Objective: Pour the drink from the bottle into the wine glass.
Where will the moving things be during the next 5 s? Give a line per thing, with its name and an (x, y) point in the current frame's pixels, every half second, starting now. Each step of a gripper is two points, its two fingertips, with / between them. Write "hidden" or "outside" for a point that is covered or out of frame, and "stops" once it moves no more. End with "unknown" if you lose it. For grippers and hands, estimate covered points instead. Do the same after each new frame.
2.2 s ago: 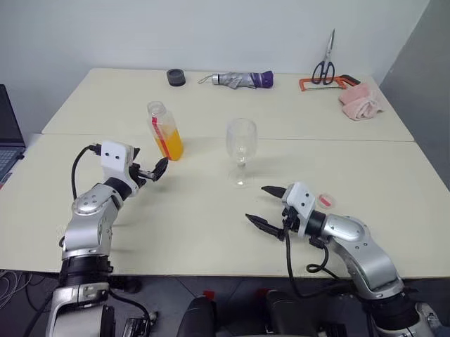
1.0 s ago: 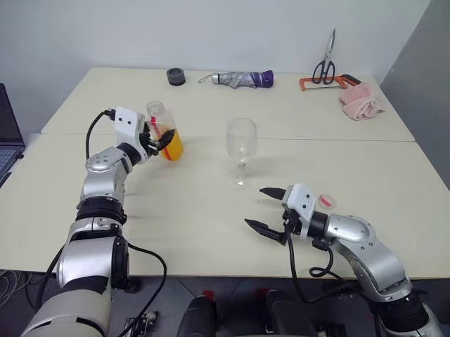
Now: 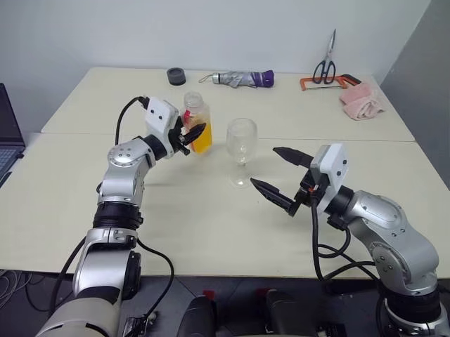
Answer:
clear bottle of orange drink: (197, 124) (210, 112) (214, 107) (219, 102) (220, 97) (219, 94) (219, 90) (219, 87) (218, 87) (218, 86) (219, 82)
left gripper: (184, 114)/(206, 124) (200, 103)/(220, 117) (212, 96)/(220, 116) (223, 90)/(219, 115) (227, 86)/(220, 113) (226, 84)/(218, 110) (226, 79)/(218, 106) (227, 76)/(218, 103) (226, 75)/(217, 103) (226, 75)/(217, 102) (227, 71)/(218, 99)
right gripper: (250, 178)/(273, 149) (254, 167)/(279, 142) (257, 172)/(281, 144) (260, 176)/(284, 147) (264, 177)/(287, 147) (265, 178)/(288, 148) (265, 179)/(288, 150) (265, 180)/(288, 150) (265, 180)/(289, 150) (266, 180)/(291, 151) (266, 182)/(291, 153)

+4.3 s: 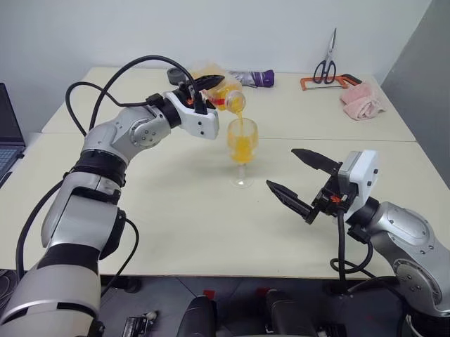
clear bottle of orange drink: (217, 88) (219, 84) (220, 80) (219, 77) (218, 76) (217, 75) (218, 79) (192, 95) (165, 122) (155, 139) (154, 140)
left gripper: (225, 77)/(217, 104) (227, 73)/(218, 100) (228, 69)/(219, 97) (228, 66)/(219, 94) (226, 65)/(217, 93) (225, 65)/(216, 93) (221, 66)/(219, 93) (184, 85)/(199, 100) (150, 113)/(173, 119) (140, 129)/(162, 135) (138, 128)/(168, 135)
right gripper: (266, 180)/(291, 150) (266, 181)/(291, 152) (266, 183)/(291, 154) (266, 184)/(291, 156) (267, 183)/(292, 154) (267, 183)/(292, 154) (265, 183)/(290, 153) (259, 188)/(282, 156) (247, 194)/(266, 161) (239, 189)/(257, 157) (240, 184)/(259, 153)

